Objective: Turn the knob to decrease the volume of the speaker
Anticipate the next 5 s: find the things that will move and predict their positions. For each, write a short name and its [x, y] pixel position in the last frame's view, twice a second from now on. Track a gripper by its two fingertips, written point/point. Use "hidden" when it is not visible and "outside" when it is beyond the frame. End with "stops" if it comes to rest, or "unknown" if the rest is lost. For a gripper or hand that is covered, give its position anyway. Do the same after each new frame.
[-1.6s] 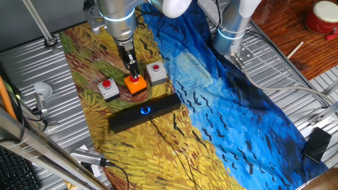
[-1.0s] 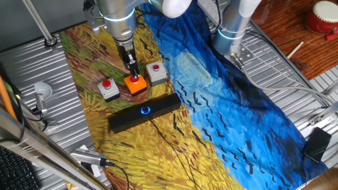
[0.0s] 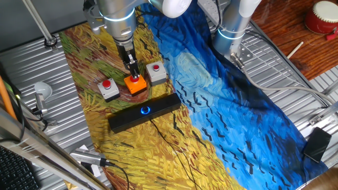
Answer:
gripper: [135, 77]/[125, 60] [135, 77]/[125, 61] [134, 74]/[128, 66] [130, 70]/[130, 70] [131, 72]/[131, 72] [132, 80]/[132, 80] [131, 80]/[131, 80] [132, 80]/[132, 80] [132, 80]/[132, 80] [132, 80]/[132, 80] [134, 91]/[134, 91]

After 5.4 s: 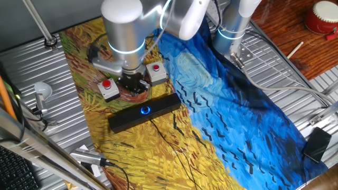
gripper: [135, 94]/[135, 94] [135, 96]/[135, 96] [136, 96]/[136, 96] [137, 100]/[135, 100] [143, 103]/[134, 103] [143, 103]/[133, 103] [146, 103]/[131, 103] [151, 104]/[137, 105] stops

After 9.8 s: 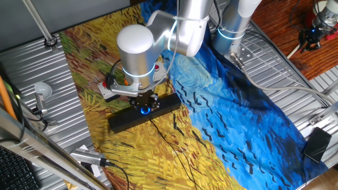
wooden drumstick: [293, 53] [293, 53] [293, 53] [293, 53] [293, 53] [293, 53] [293, 53] [293, 53] [293, 53] [293, 52] [298, 47]

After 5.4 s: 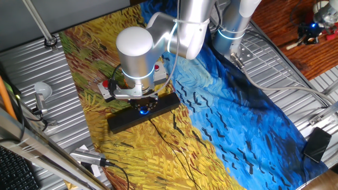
wooden drumstick: [303, 41] [308, 34] [312, 27] [316, 20] [319, 18] [322, 19] [328, 13] [333, 6] hidden [336, 3] [335, 4]

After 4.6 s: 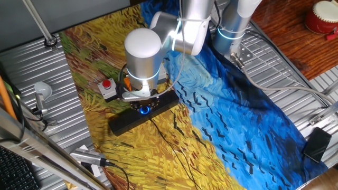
wooden drumstick: [336, 3] [335, 5] [334, 6] [334, 7] [333, 7] [333, 7] [332, 7] [332, 7] [331, 7] [329, 8] [328, 8]

